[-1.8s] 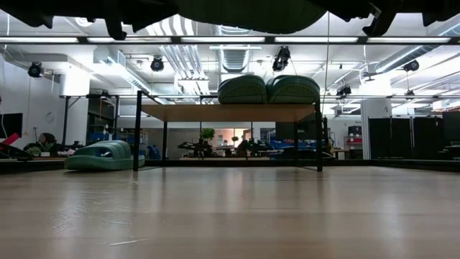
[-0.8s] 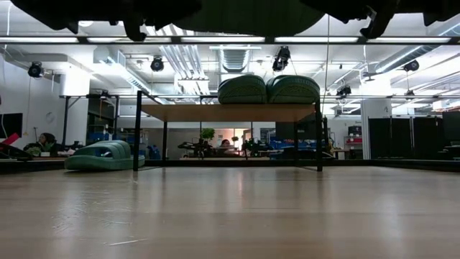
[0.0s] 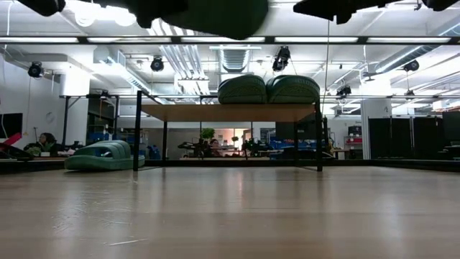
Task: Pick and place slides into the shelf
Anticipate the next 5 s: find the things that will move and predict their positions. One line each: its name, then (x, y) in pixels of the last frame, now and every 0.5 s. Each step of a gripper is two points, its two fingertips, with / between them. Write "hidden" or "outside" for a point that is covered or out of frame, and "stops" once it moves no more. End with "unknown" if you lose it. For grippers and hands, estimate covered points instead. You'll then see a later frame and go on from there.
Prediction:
green slide sandal: (210, 10) (190, 27) (193, 45) (189, 57) (185, 70) (181, 81) (183, 84) stops
robot's left gripper: (186, 4)/(187, 5) (173, 18)/(175, 20) (179, 36)/(180, 39) (177, 60)/(178, 62) (176, 71)/(177, 74) (173, 75)/(174, 79) (172, 77)/(172, 84) (172, 80)/(172, 88) (175, 78)/(175, 91) (175, 71)/(175, 92) (176, 70)/(176, 91)
robot's right gripper: (294, 10)/(296, 7) (297, 28)/(299, 28) (296, 39)/(298, 38) stops

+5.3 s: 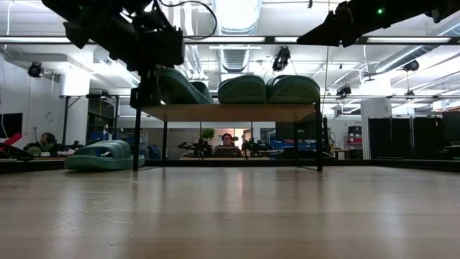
robot's left gripper: (174, 67)/(172, 87) (170, 69)/(168, 88) (171, 73)/(167, 89) (172, 63)/(168, 73) (176, 26)/(180, 37) (185, 36)/(182, 52) (187, 60)/(184, 73) (193, 81)/(189, 94) (197, 83)/(194, 93) (192, 84)/(192, 85) (186, 81)/(186, 81)

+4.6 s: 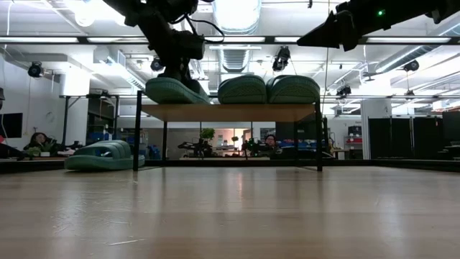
robot's left gripper: (190, 83)/(190, 84) (186, 80)/(186, 80) (185, 86)/(185, 86) (185, 91)/(185, 91) (187, 89)/(186, 93) (187, 87)/(185, 95) (189, 85)/(187, 93) (188, 83)/(186, 90) (189, 75)/(186, 83) (179, 54)/(177, 62) (155, 42)/(154, 48)

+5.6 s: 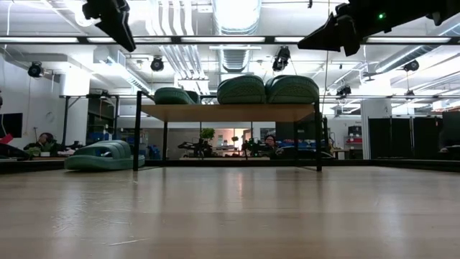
robot's left gripper: (134, 49)/(132, 51) (125, 63)/(122, 64) (103, 78)/(99, 79) (122, 78)/(122, 75) (117, 103)/(123, 100) (108, 117)/(114, 116) (112, 125)/(116, 125) (108, 134)/(112, 132) (114, 140)/(117, 137) (109, 147)/(112, 144) (105, 143)/(108, 139)

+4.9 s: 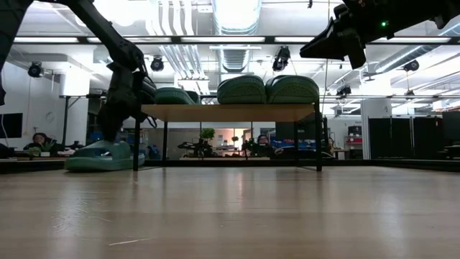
green slide sandal: (103, 157) (101, 157) (99, 157) (99, 157) (99, 155) (89, 146) (90, 122) (98, 94) (103, 68) (116, 46) (161, 16)
robot's left gripper: (106, 144)/(109, 140) (104, 142)/(106, 138) (102, 143)/(104, 139) (103, 146)/(106, 140) (104, 144)/(104, 143) (85, 131)/(85, 131) (90, 106)/(90, 106) (96, 75)/(96, 75) (102, 51)/(102, 51) (111, 32)/(111, 32) (154, 2)/(154, 2)
robot's right gripper: (300, 55)/(300, 52) (300, 55)/(300, 52) (300, 55)/(300, 52) (300, 55)/(300, 52) (300, 55)/(300, 52) (300, 55)/(300, 52) (300, 55)/(300, 52) (300, 55)/(300, 52) (300, 55)/(300, 52) (300, 55)/(300, 52) (293, 25)/(294, 23)

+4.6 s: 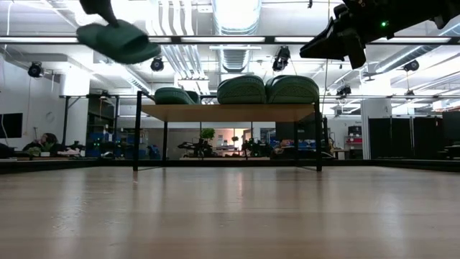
green slide sandal: (119, 42) (171, 10) (206, 3) (215, 0) (221, 2) (228, 5) (241, 9) (254, 7) (265, 5) (272, 4) (264, 1)
robot's left gripper: (117, 28)/(117, 28) outside outside outside outside outside outside outside (205, 1)/(202, 10) outside outside/(213, 3)
robot's right gripper: (300, 55)/(300, 52) (292, 12)/(294, 11) outside outside outside outside/(252, 0) outside outside outside outside outside

